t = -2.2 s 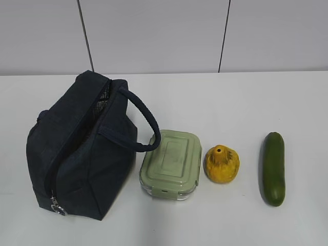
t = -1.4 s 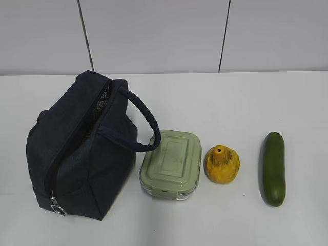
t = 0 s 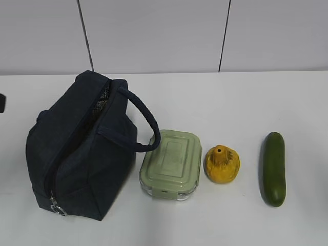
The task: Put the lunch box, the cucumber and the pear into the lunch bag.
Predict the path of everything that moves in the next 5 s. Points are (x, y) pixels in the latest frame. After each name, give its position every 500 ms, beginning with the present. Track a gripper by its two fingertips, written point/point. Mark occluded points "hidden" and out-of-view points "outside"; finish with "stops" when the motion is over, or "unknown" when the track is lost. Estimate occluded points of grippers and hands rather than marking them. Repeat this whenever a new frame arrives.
dark blue lunch bag: (84, 148) (84, 148) (84, 147) (84, 147) (84, 146) (84, 145) (84, 145) (85, 144) (86, 145) (90, 144) (92, 144)
green-lidded lunch box: (171, 165) (171, 165) (171, 165) (171, 165) (171, 165) (171, 165) (171, 165) (171, 165) (171, 165) (173, 165) (178, 166)
green cucumber: (274, 169) (274, 169) (274, 169) (274, 169) (273, 169) (274, 164) (260, 129) (186, 67) (101, 60) (106, 101) (114, 120)
robot's left gripper: outside (20, 112)/(33, 114) (32, 133)/(44, 136) (45, 144)/(46, 144) (46, 142)/(46, 142) (47, 140)/(47, 140) (47, 139)/(47, 139) (48, 138)/(48, 138) (52, 136)/(52, 136) (52, 134)/(53, 134) (53, 132)/(53, 132)
robot's right gripper: outside (324, 141)/outside (305, 129)/outside (297, 135)/outside (266, 156)/(294, 165) (252, 164)/(275, 169) (263, 125)/(282, 126) (153, 55)/(169, 61) (77, 43)/(96, 51) (99, 110)/(116, 109) (94, 123)/(122, 120)

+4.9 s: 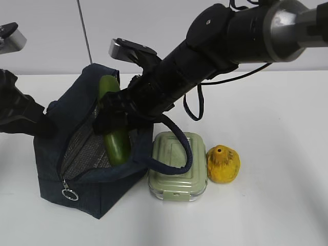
dark blue lunch bag: (93, 144) (90, 144) (89, 144) (89, 144) stops
green-lidded lunch box: (178, 166) (178, 166) (178, 166) (178, 166) (176, 166) (173, 165) (170, 164) stops
yellow pear: (222, 164) (222, 164) (222, 164) (223, 164) (197, 154) (144, 131) (94, 111) (94, 116) (93, 121) (93, 130) hidden
robot's right gripper: (98, 129)/(122, 126) (134, 82)/(161, 78) (201, 131)/(226, 120) (206, 153)/(225, 143) (219, 155)/(226, 151) (165, 55)/(173, 52) (100, 102)/(107, 99) (101, 98)/(108, 95) (93, 106)/(100, 103) (93, 109)/(117, 97) (171, 101)/(192, 101)

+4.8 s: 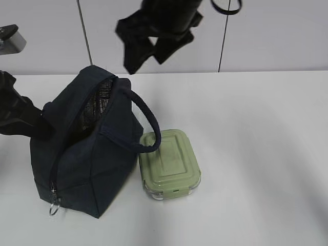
dark blue lunch bag: (87, 144) (87, 144) (87, 144) (87, 144) (87, 144) (87, 144) (88, 144) (89, 145) (90, 143) (90, 140) (91, 138)
green-lidded lunch box: (170, 164) (170, 164) (170, 164) (170, 164) (169, 169) (203, 131) (171, 108) (119, 93) (108, 99) (106, 110) (105, 120)
robot's left gripper: (50, 134)/(50, 134) (50, 134)/(50, 134) (49, 133)/(49, 133) (49, 133)/(49, 133) (49, 133)/(49, 133) (49, 133)/(49, 133) (49, 133)/(49, 133) (49, 132)/(49, 132) (54, 124)/(54, 124) stops
robot's right gripper: (130, 69)/(155, 61) (187, 135)/(203, 140) (182, 153)/(197, 157) (178, 151)/(192, 155) (176, 157)/(185, 161) (219, 126)/(228, 130) (165, 40)/(176, 47) (107, 65)/(123, 71) (143, 100)/(159, 102) (109, 105)/(125, 109) (88, 90)/(118, 95)

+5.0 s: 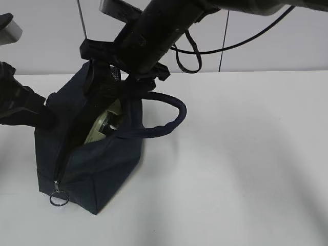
dark blue lunch bag: (91, 138) (90, 138) (90, 137) (103, 134) (139, 133) (154, 135) stops
green-lidded lunch box: (105, 120) hidden hidden (117, 123) (148, 123) hidden hidden hidden hidden hidden hidden
robot's left gripper: (54, 124)/(54, 124) (54, 123)/(54, 123) (54, 122)/(54, 122) (63, 124)/(63, 124) (113, 114)/(113, 114) (115, 112)/(125, 113) (103, 77)/(118, 80) (79, 99)/(93, 107) (72, 99)/(86, 106) stops
robot's right gripper: (88, 90)/(118, 95) (118, 100)/(144, 99) (118, 108)/(128, 109) (132, 100)/(132, 100) (182, 102)/(183, 102) (179, 98)/(188, 98) (185, 59)/(207, 58) (176, 155)/(193, 139) (154, 214)/(171, 195) (121, 218)/(138, 201) (117, 207)/(135, 194)

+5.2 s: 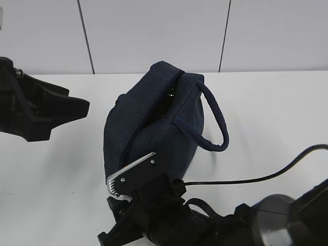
robot's left gripper: (73, 100)/(86, 107) (73, 100)/(86, 107) (73, 100)/(86, 108) (73, 100)/(86, 108) (72, 98)/(85, 106) (71, 97)/(85, 105) (71, 111)/(82, 120) (81, 137)/(90, 146) (98, 144)/(107, 157) (116, 166)/(117, 167) (117, 167)/(117, 167)
robot's right gripper: (112, 204)/(129, 192) (113, 207)/(130, 194) (119, 203)/(130, 195) (125, 199)/(126, 198) (122, 188)/(122, 188) (118, 185)/(118, 185) (121, 160)/(121, 160) (118, 135)/(118, 135) (119, 134)/(119, 134) (119, 134)/(119, 134) (129, 106)/(129, 106)

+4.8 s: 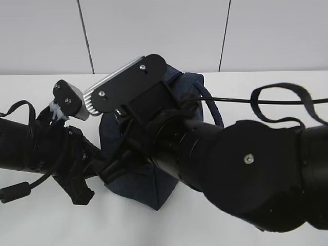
robot's left gripper: (117, 167)/(117, 167) (117, 166)/(118, 167) (117, 166)/(118, 167) (117, 166)/(118, 167) (117, 164)/(117, 164) (115, 160)/(119, 166) (73, 155)/(85, 172) outside outside stops
robot's right gripper: (123, 123)/(123, 123) (145, 94)/(145, 94) (169, 67)/(169, 67) (190, 60)/(190, 60) (196, 93)/(196, 93) (196, 65)/(201, 73) (222, 70)/(229, 75) (275, 83)/(288, 82) outside outside outside

